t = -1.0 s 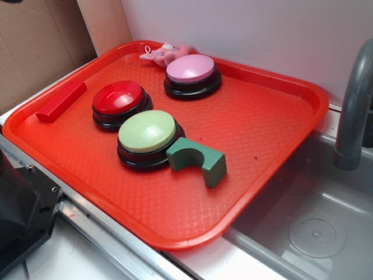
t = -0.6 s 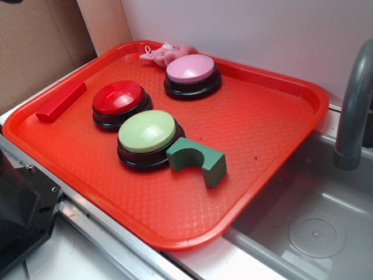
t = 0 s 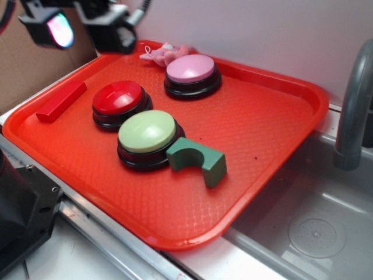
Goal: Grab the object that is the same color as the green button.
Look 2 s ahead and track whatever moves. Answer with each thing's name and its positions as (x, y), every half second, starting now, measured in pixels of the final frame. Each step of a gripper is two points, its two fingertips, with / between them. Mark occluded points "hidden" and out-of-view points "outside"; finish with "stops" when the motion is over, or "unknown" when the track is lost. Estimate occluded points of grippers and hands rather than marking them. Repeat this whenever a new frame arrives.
robot's right gripper: (67, 50)/(115, 53) (143, 108)/(199, 102) (178, 154)/(233, 145) (191, 182)/(243, 166) (195, 185)/(239, 171)

